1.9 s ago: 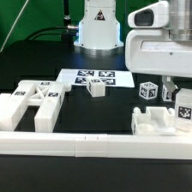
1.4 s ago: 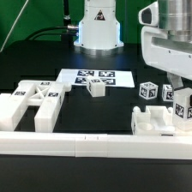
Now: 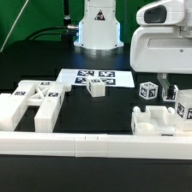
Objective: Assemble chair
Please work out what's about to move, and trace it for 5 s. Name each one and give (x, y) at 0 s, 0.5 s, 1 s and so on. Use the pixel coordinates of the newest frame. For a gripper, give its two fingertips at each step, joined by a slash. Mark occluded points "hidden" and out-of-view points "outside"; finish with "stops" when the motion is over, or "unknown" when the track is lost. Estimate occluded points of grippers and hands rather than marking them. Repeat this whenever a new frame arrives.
gripper: (173, 98)/outside (169, 103)/outside (179, 103)/outside (179, 103)/outside (179, 102)/outside (180, 102)/outside (173, 100)/outside (171, 103)/outside (171, 105)/outside (181, 104)/outside (178, 102)/outside

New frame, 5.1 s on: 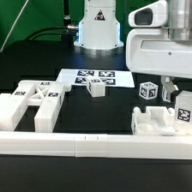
white chair leg: (185, 113) (187, 114) (187, 114) (187, 114) (187, 114) (188, 115) (188, 115) (187, 115) stops
gripper: (178, 102)/outside (182, 100)/outside (175, 98)/outside (171, 98)/outside (170, 102)/outside (181, 106)/outside (182, 106)/outside (182, 105)/outside (184, 104)/outside (170, 102)/outside (166, 104)/outside

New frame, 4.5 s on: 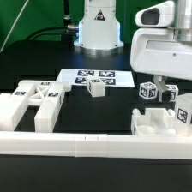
white chair leg: (187, 116) (186, 116) (186, 116) (185, 116) (178, 115) (173, 115) stops
white chair seat: (162, 127) (162, 127) (162, 127) (160, 126) (155, 124) (151, 124) stops
gripper: (170, 102)/outside (166, 104)/outside (164, 106)/outside (176, 105)/outside (175, 103)/outside (163, 101)/(181, 106) (141, 74)/(181, 79) (136, 76)/(175, 80) (132, 78)/(170, 82) (98, 85)/(131, 88) (95, 86)/(128, 89)

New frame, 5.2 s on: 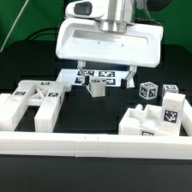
white chair leg: (95, 86) (95, 86) (95, 86) (95, 86) (95, 86) (95, 86) (95, 86) (95, 86) (95, 86) (95, 86) (91, 79)
gripper: (89, 85)/(121, 87) (90, 85)/(121, 87) (79, 81)/(109, 81) (84, 83)/(113, 81) (85, 88)/(113, 83) (83, 90)/(110, 85) (83, 87)/(110, 88) (81, 86)/(108, 86) (83, 86)/(110, 89) (88, 88)/(103, 89) (86, 84)/(98, 85)

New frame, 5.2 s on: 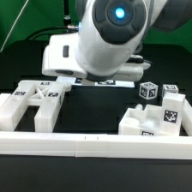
white chair leg: (88, 74) (91, 66) (95, 62) (101, 67) (107, 74) (113, 81) (123, 87) (132, 92) (140, 96) (138, 98) (134, 98)
gripper: (82, 76)/(94, 77) (86, 60)/(99, 61) (90, 63)/(104, 64) (93, 67)/(107, 67) (104, 65)/(120, 66) (111, 68)/(128, 69) (110, 71)/(127, 72) (123, 77)/(141, 79) (131, 81)/(148, 82) (136, 82)/(154, 83) (124, 84)/(141, 85)

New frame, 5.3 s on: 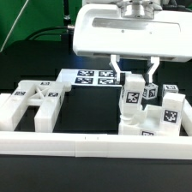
white chair leg: (172, 115) (171, 115) (168, 114) (168, 114) (167, 114) (166, 114) (166, 114) (166, 114) (167, 114) (169, 115) (170, 115)
white chair seat: (151, 124) (150, 124) (148, 123) (147, 124) (147, 124) (146, 124) (146, 124) (146, 124) (146, 124) (148, 124) (149, 124)
white chair leg: (132, 99) (135, 99) (133, 104) (131, 104) (130, 105) (128, 105) (128, 105) (128, 105) (128, 105) (131, 105) (131, 105)
gripper: (125, 84)/(142, 85) (128, 85)/(145, 86) (127, 89)/(144, 90) (123, 89)/(142, 91) (112, 88)/(150, 91) (112, 79)/(151, 81) (111, 86)/(149, 87) (116, 89)/(154, 86) (119, 93)/(144, 92) (122, 93)/(139, 92) (123, 93)/(140, 95)

